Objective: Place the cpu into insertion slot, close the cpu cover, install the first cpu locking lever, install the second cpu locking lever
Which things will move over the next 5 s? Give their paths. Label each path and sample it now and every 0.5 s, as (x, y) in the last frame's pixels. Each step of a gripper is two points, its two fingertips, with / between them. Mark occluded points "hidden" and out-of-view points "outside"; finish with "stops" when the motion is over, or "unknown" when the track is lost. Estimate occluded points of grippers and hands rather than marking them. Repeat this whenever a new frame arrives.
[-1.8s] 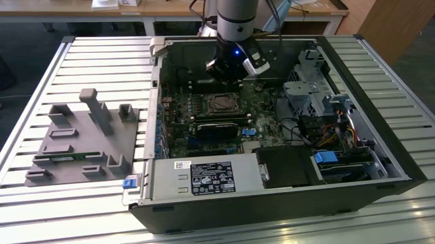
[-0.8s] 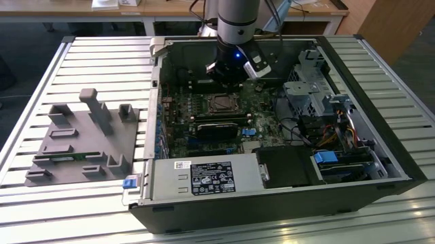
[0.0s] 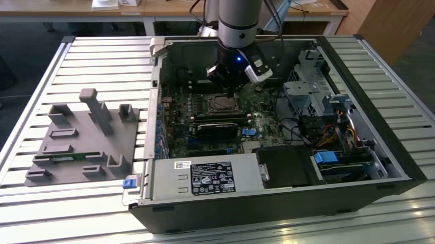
gripper: (229, 98)/(228, 98) (229, 100)/(229, 100) (229, 100)/(229, 100) (229, 101)/(229, 101) (230, 103)/(229, 103) (230, 103)/(230, 103) (230, 102)/(230, 102) (230, 101)/(230, 101) (231, 103)/(231, 103) (231, 106)/(231, 106) (231, 108)/(231, 109)

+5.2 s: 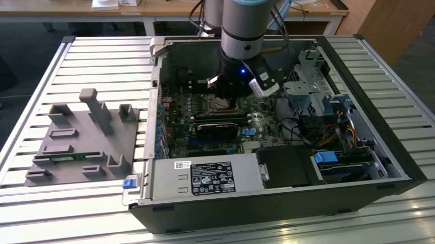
metal CPU locking lever: (236, 107) (234, 107) (232, 108) (231, 108) (229, 108) stops
gripper: (231, 109)/(230, 109) (224, 110)/(224, 110) (221, 111)/(221, 111) (221, 111)/(221, 111) (221, 112)/(221, 112) (221, 112)/(220, 112) (220, 113)/(220, 113) (219, 113)/(218, 113) stops

